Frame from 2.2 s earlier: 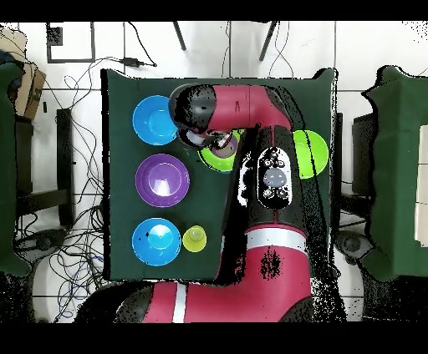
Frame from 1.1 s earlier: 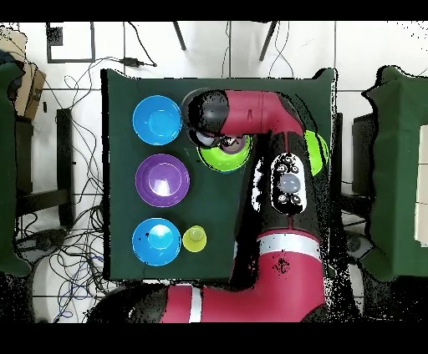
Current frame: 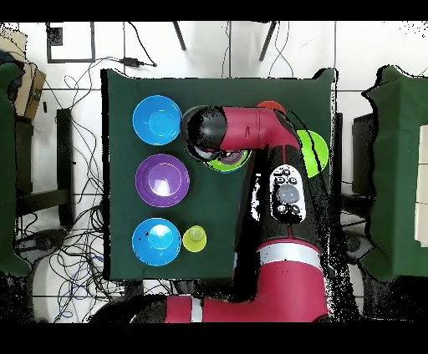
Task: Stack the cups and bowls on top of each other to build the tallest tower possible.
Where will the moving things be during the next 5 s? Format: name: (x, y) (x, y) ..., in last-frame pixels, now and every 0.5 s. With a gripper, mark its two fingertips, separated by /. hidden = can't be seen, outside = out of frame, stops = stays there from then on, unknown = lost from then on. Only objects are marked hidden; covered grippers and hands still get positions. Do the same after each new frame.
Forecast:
gripper: (224, 143)/(224, 143) (222, 139)/(222, 139) (221, 142)/(221, 142) (221, 143)/(221, 143) (221, 142)/(221, 142) (220, 142)/(220, 142) (219, 142)/(219, 142) (214, 138)/(225, 146) (214, 138)/(225, 146) (212, 136)/(223, 144) (211, 127)/(223, 136)

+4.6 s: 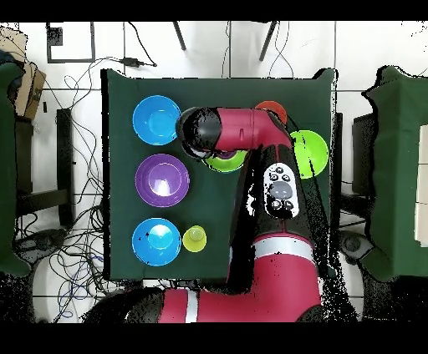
gripper: (212, 135)/(223, 142) (211, 126)/(223, 134) (210, 121)/(222, 130) (190, 126)/(203, 135) (168, 125)/(182, 134) (171, 136)/(185, 145) (181, 151)/(193, 162) (181, 163)/(192, 175) (174, 164)/(184, 176) (180, 161)/(188, 172) (180, 166)/(188, 178)

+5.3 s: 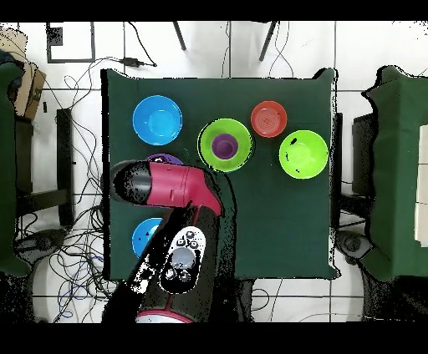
gripper: (173, 169)/(181, 180) (160, 175)/(167, 187) (159, 179)/(167, 190) (164, 185)/(172, 196) (167, 193)/(174, 204) (168, 197)/(175, 208) (171, 192)/(178, 203) (169, 191)/(176, 202) (163, 193)/(170, 204) (160, 195)/(167, 206) (159, 194)/(166, 205)

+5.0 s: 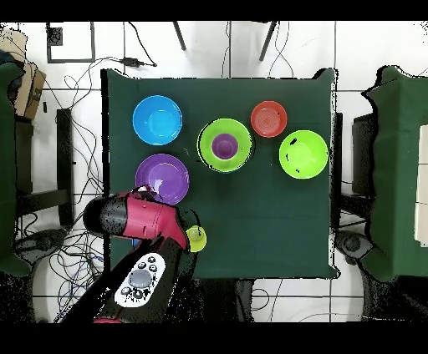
gripper: (159, 194)/(166, 205) (161, 192)/(167, 203) (164, 197)/(170, 208) (161, 205)/(167, 216) (150, 211)/(157, 222) (147, 209)/(153, 220) (150, 213)/(156, 225) (144, 226)/(150, 237) (128, 228)/(134, 240) (120, 229)/(127, 240) (119, 235)/(127, 245)

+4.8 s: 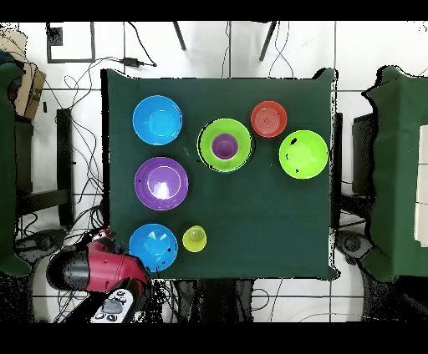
gripper: (118, 233)/(125, 243) (126, 236)/(133, 246) (141, 231)/(149, 242) (149, 220)/(156, 232) (147, 200)/(153, 212) (141, 203)/(149, 213) (135, 208)/(143, 218) (132, 211)/(141, 221) (148, 215)/(156, 225) (156, 217)/(164, 227) (159, 218)/(166, 228)

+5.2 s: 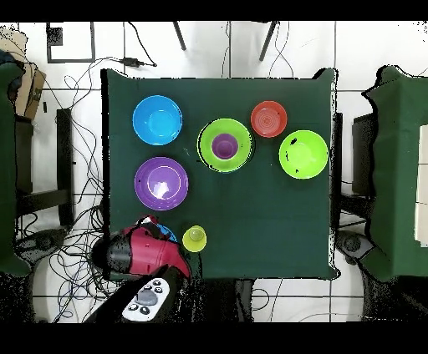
blue bowl: (153, 248) (153, 248) (153, 248) (154, 246) (157, 241) (159, 241) (158, 243) (158, 245) (179, 253) stops
yellow-green cup: (195, 238) (195, 238) (195, 238) (195, 238) (195, 238) (195, 238) (195, 238) (195, 238) (224, 212) (247, 182) (252, 182)
gripper: (164, 220)/(171, 230) (170, 221)/(176, 232) (166, 219)/(173, 230) (163, 216)/(168, 228) (173, 212)/(175, 224) (174, 214)/(176, 226) (171, 218)/(173, 230) (177, 221)/(179, 233) (183, 228)/(183, 228) stops

